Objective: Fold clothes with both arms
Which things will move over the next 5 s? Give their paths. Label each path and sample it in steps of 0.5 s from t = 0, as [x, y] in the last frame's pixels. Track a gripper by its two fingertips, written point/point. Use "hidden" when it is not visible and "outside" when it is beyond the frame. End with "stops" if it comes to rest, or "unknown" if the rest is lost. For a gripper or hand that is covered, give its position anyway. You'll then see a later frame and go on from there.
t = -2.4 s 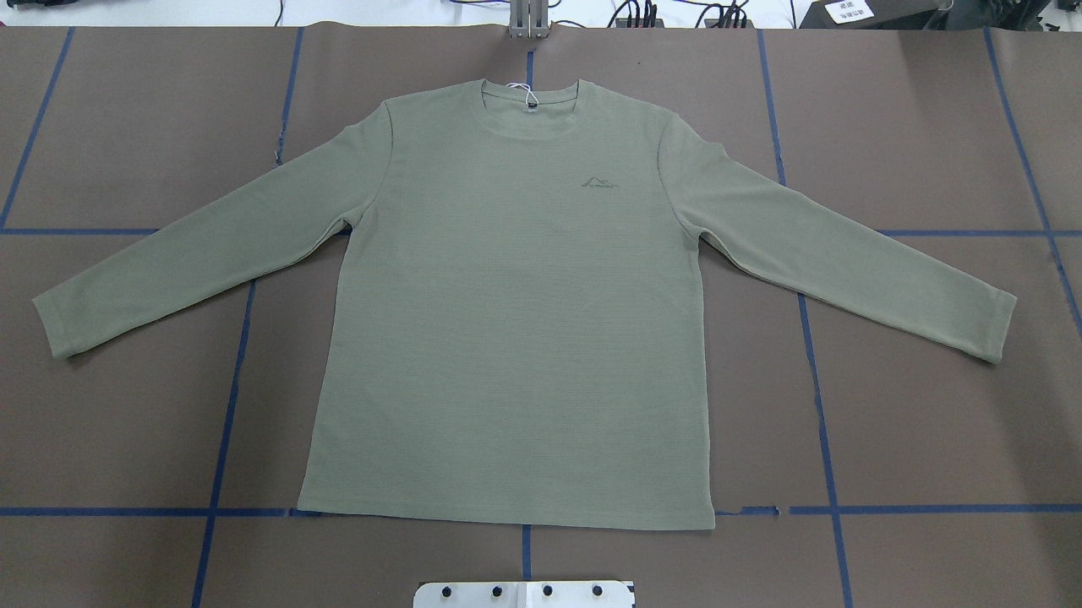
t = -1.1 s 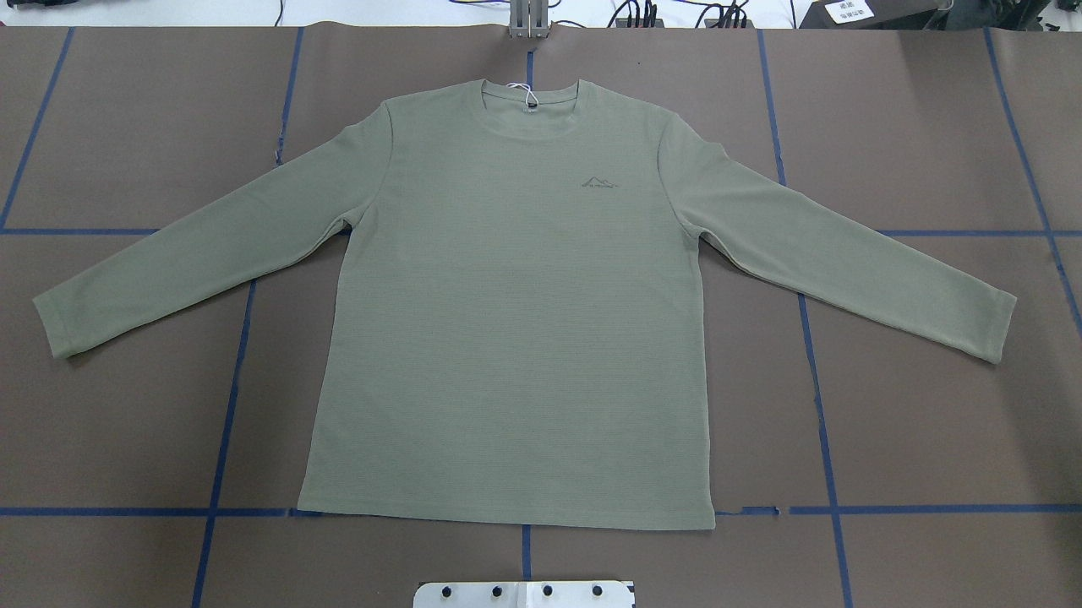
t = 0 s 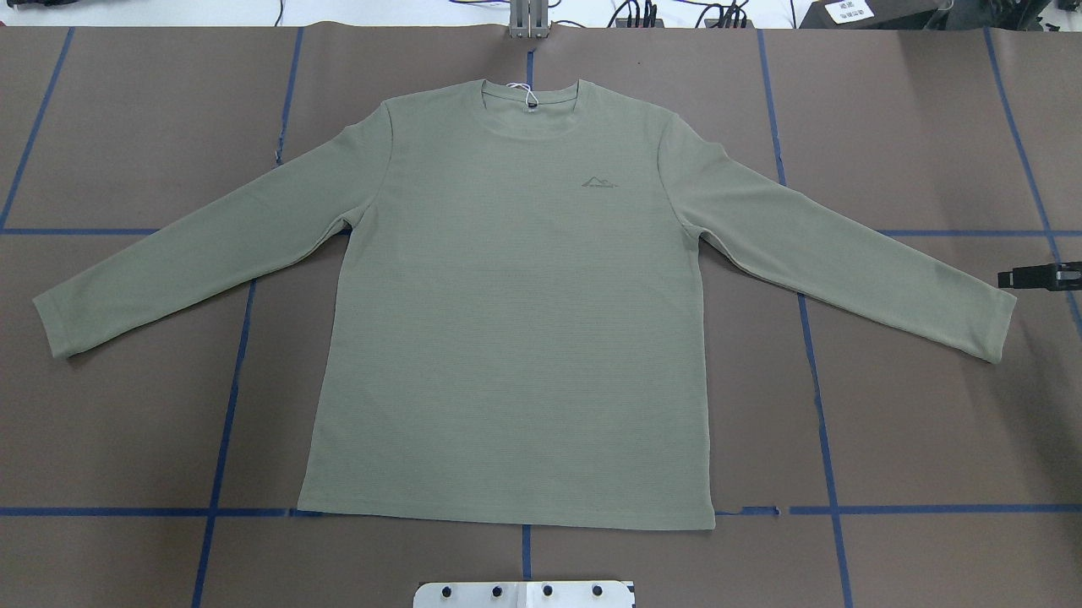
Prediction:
green long-sleeve shirt: [521, 302] [521, 302] [521, 302] [521, 302] [520, 302] [519, 302] [517, 301] [502, 299] [482, 302] [472, 304] [472, 305]
robot's right gripper: [999, 279]/[1045, 279] [982, 284]/[1025, 283] [977, 295]/[1020, 294] [980, 297]/[1016, 295] [988, 296]/[1001, 296] [989, 287]/[989, 287] [976, 257]/[976, 257] [873, 181]/[873, 181] [662, 86]/[662, 86] [483, 48]/[483, 48] [416, 118]/[416, 119]

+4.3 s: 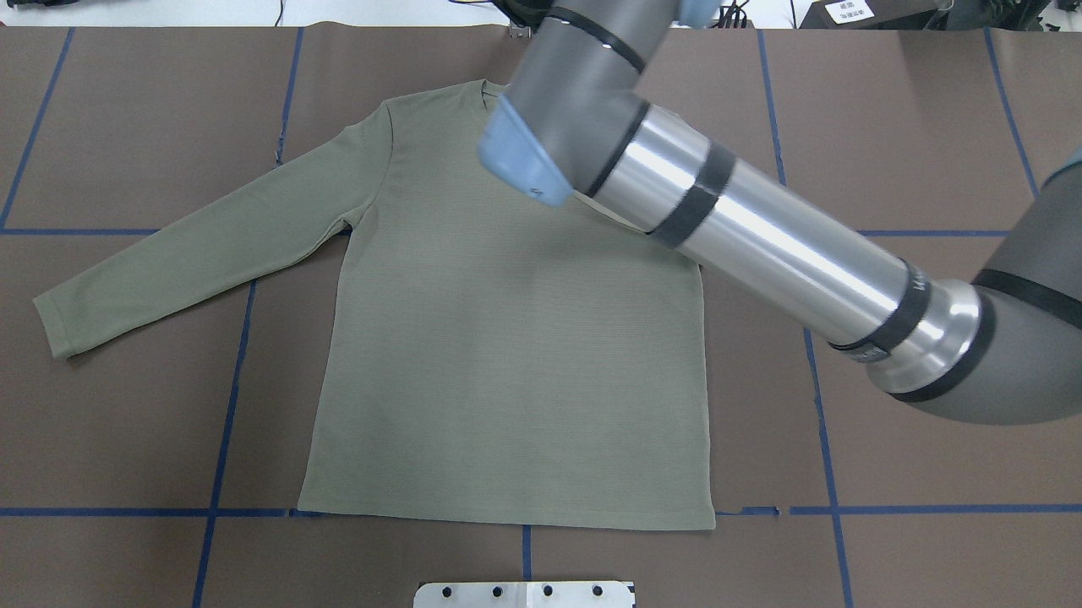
robot's left gripper: outside outside outside outside outside outside outside outside outside/[40, 333] [21, 324]/[66, 360] [37, 332]/[70, 359]
robot's right gripper: [546, 46]/[546, 46] [449, 94]/[449, 94] [397, 127]/[398, 127] [397, 122]/[398, 122] [377, 112]/[408, 122] [363, 77]/[431, 100] [480, 39]/[553, 49] [703, 44]/[776, 43] [836, 91]/[911, 89] [847, 97]/[922, 94] [849, 99]/[925, 96]

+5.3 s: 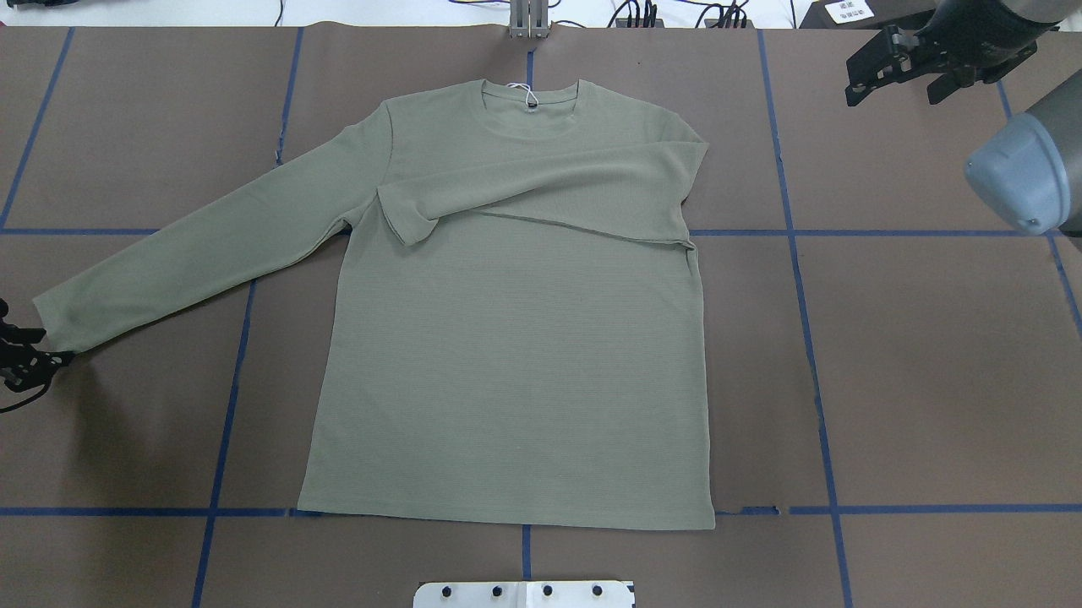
green long-sleeve shirt: [472, 306] [475, 306] [478, 306] [490, 304] [511, 306] [520, 310] stops
robot's left gripper: [42, 334]/[72, 359] [61, 344]/[65, 347] [92, 323]/[92, 323] [170, 201]/[171, 201] [340, 69]/[340, 69] [548, 80]/[549, 80] [627, 183]/[628, 183] [616, 201]/[647, 211] [501, 170]/[558, 194] [332, 114]/[383, 151] [272, 119]/[317, 158]
robot's right gripper: [849, 100]/[925, 97] [849, 100]/[924, 97] [850, 101]/[925, 99] [857, 111]/[931, 108] [860, 114]/[935, 111] [862, 115]/[936, 112] [862, 114]/[937, 112] [853, 115]/[928, 112] [764, 138]/[835, 125] [653, 174]/[718, 157] [555, 202]/[611, 185]

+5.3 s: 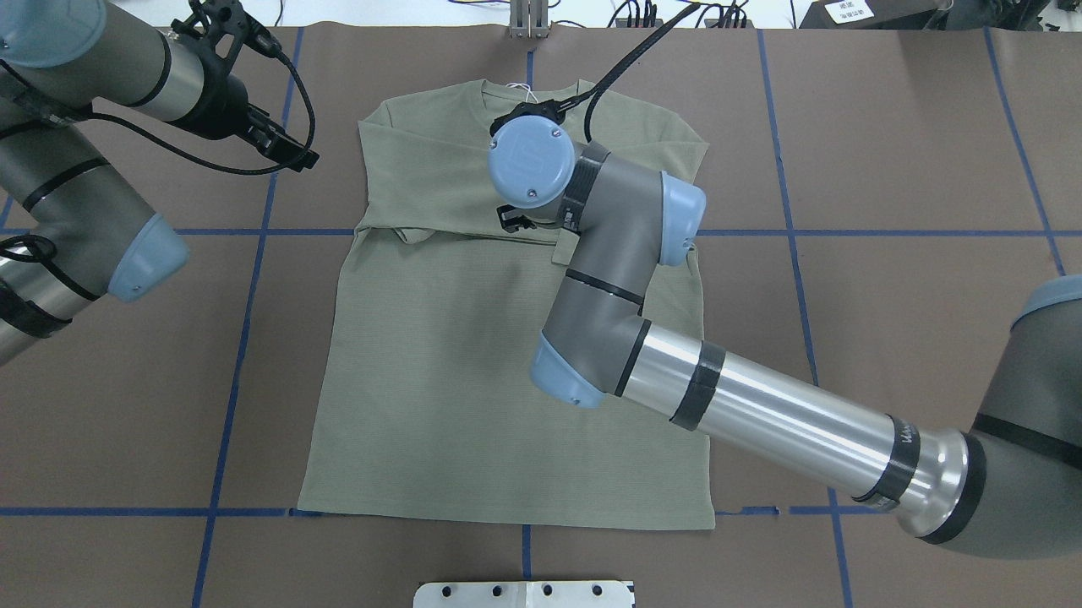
robot's right gripper: [533, 223]/[585, 205] [532, 242]/[571, 226] [539, 251]/[571, 237] [543, 257]/[571, 245] [552, 256]/[568, 249] [557, 255]/[563, 252] [558, 255]/[560, 254] [568, 236]/[568, 236] [650, 198]/[651, 198] [682, 182]/[683, 182] [661, 181]/[679, 170]

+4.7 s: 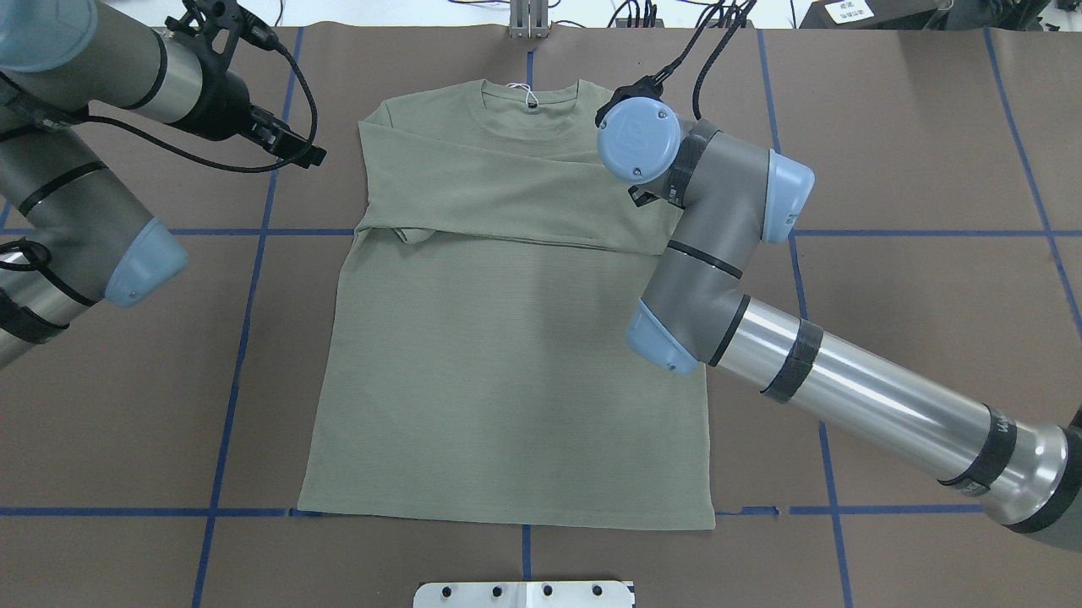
robot's left gripper: [274, 123]/[321, 157] [275, 122]/[323, 156] [265, 158]/[319, 182] [276, 290]/[337, 299] [274, 412]/[334, 409] [278, 473]/[329, 465] [288, 488]/[335, 481] [299, 491]/[339, 484] [299, 495]/[338, 488] stops
robot's right gripper: [680, 181]/[681, 180] [643, 181]/[672, 165] [629, 223]/[694, 215] [648, 350]/[718, 363] [664, 441]/[734, 457] [696, 457]/[760, 472] stops

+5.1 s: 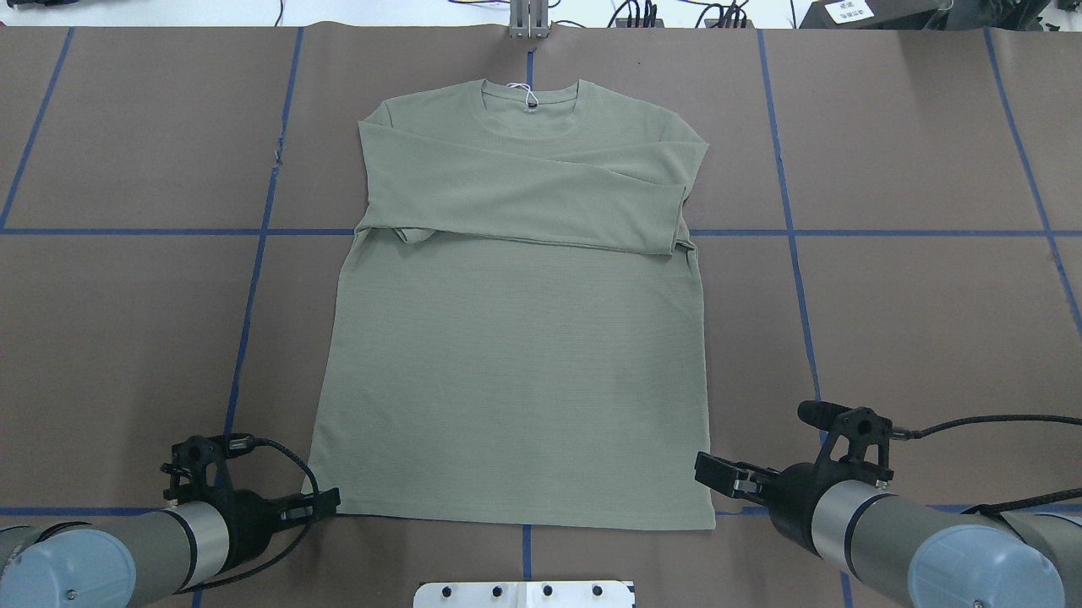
robot's left gripper: [302, 501]/[339, 495] [325, 498]/[328, 498] [329, 496]/[331, 495] [343, 494]/[345, 493] [350, 494]/[352, 493] [352, 494]/[354, 494] [352, 494]/[354, 493] [352, 493]/[354, 493] [343, 516]/[346, 515] [311, 527]/[314, 526] [344, 359]/[347, 359]
robot's right gripper: [699, 460]/[762, 474] [700, 462]/[763, 476] [700, 472]/[760, 489] [692, 500]/[743, 524] [677, 507]/[727, 530] [680, 507]/[730, 529] [684, 506]/[718, 521] [699, 507]/[701, 508] [743, 522]/[746, 523] [768, 503]/[771, 504] [717, 347]/[720, 348]

